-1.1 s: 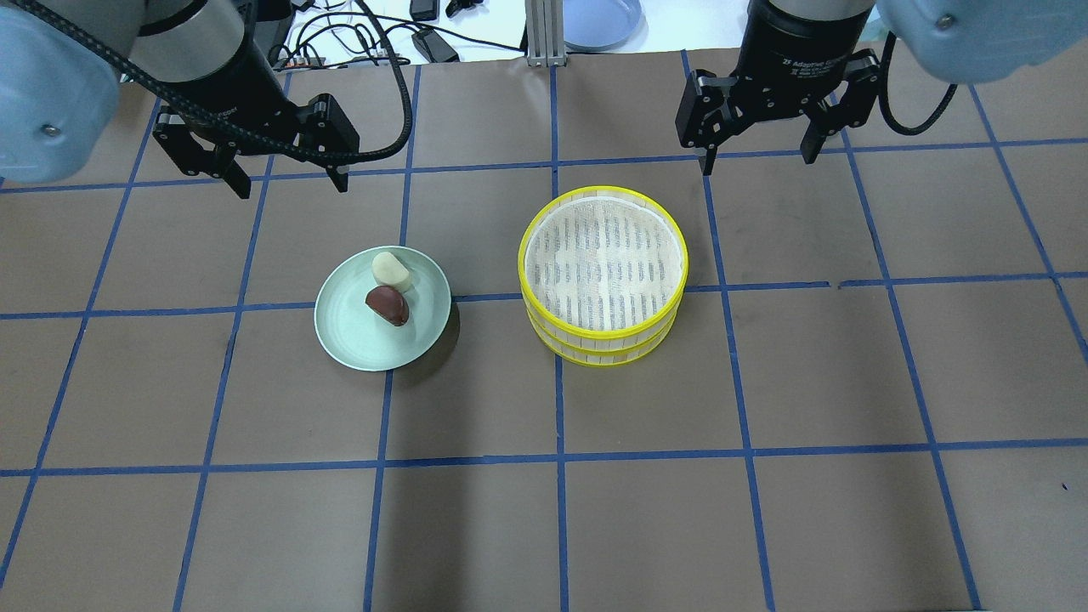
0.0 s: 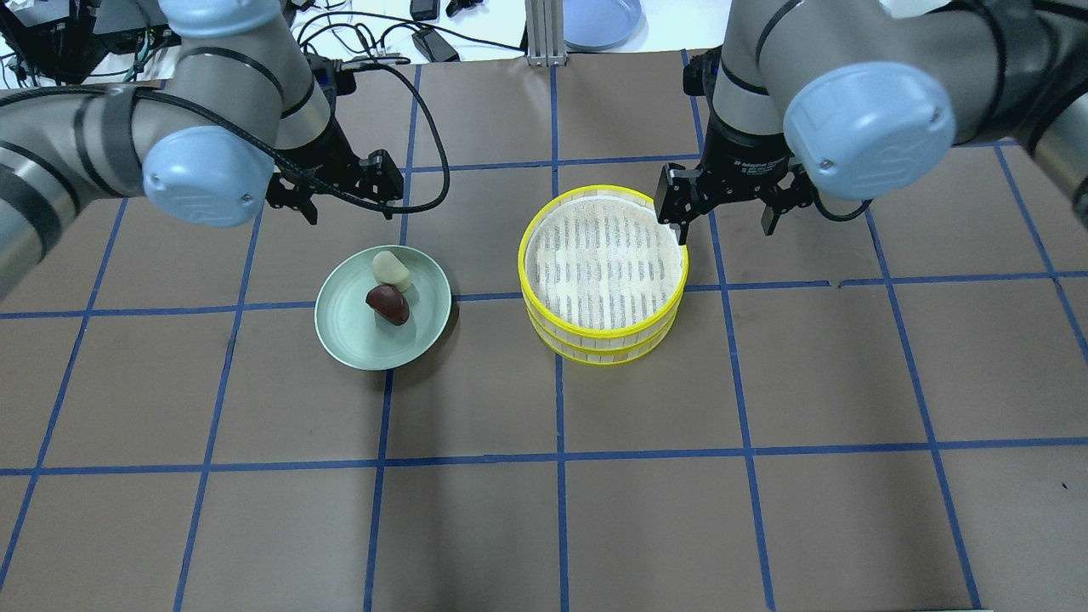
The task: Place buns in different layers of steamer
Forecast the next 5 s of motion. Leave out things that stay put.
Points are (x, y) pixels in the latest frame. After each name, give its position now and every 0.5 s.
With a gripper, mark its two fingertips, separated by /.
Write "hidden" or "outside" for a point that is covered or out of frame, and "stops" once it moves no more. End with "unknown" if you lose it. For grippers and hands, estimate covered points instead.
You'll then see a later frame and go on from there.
white bun: (391, 269) (391, 269) (393, 270) (396, 272) (396, 264) (433, 243) hidden hidden (598, 275) stops
yellow-rimmed steamer tray: (604, 267) (604, 267) (612, 260) (626, 249) (721, 237) (805, 245) (836, 253) (838, 255) (838, 255) (821, 252) (746, 242)
robot's left gripper: (321, 223)/(389, 218) (354, 266)/(414, 261) (370, 276)/(427, 271) (381, 280)/(422, 276) (395, 272)/(406, 272) (417, 234)/(424, 233) (515, 244)/(522, 241) (582, 272)/(590, 268) (569, 276)/(614, 253) (457, 235)/(519, 222) (339, 267)/(399, 261)
robot's right gripper: (682, 238)/(761, 230) (661, 252)/(725, 245) (678, 257)/(701, 254) (704, 239)/(710, 238) (794, 222)/(800, 222) (895, 226)/(901, 225) (918, 233)/(924, 232) (918, 235)/(924, 234) (918, 235)/(924, 234) (914, 234)/(920, 233) (830, 221)/(835, 220)

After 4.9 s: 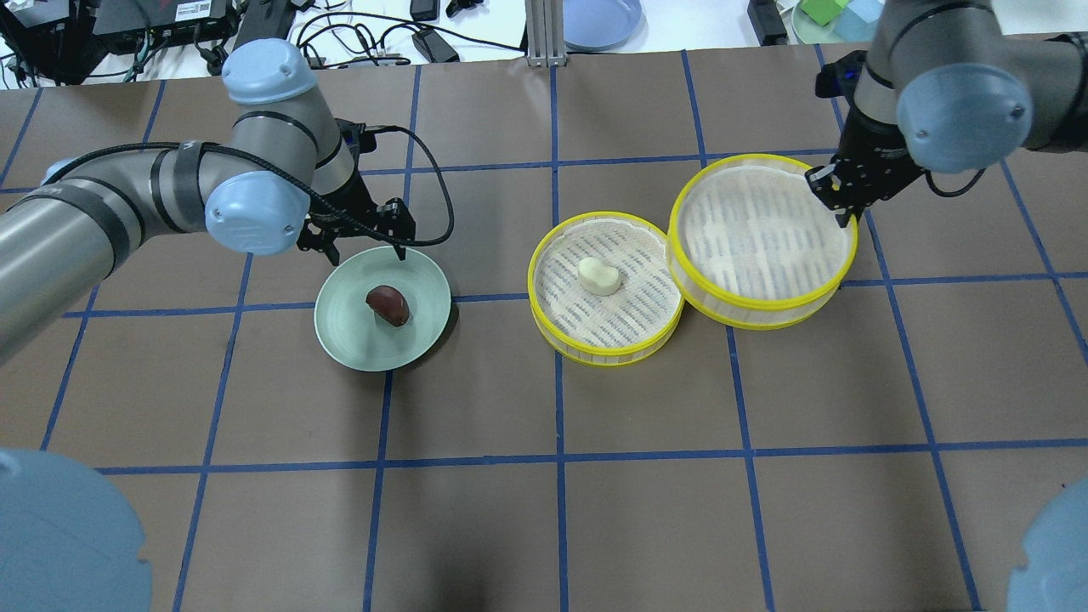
brown bun: (388, 304) (388, 304) (388, 304) (389, 303) (393, 272) (429, 239) (494, 246) (561, 257) (626, 244) (644, 231) (646, 228)
yellow-rimmed steamer tray: (762, 241) (654, 247) (605, 262) (605, 265) (612, 267) stops
robot's left gripper: (345, 261)/(406, 255) (347, 309)/(404, 301) (364, 314)/(419, 306) (387, 312)/(404, 310) (394, 277)/(400, 276) (422, 244)/(428, 243) (510, 228)/(516, 226) (569, 249)/(578, 244) (554, 263)/(607, 242) (439, 235)/(510, 225) (321, 200)/(400, 194)
robot's right gripper: (847, 221)/(853, 220) (728, 235)/(733, 235) (685, 251)/(691, 251) (683, 255)/(688, 255) (691, 257)/(697, 256) (687, 258)/(704, 256) (680, 196)/(754, 189) (713, 151)/(807, 143) (730, 155)/(829, 146) (735, 166)/(836, 156) (732, 170)/(832, 161)

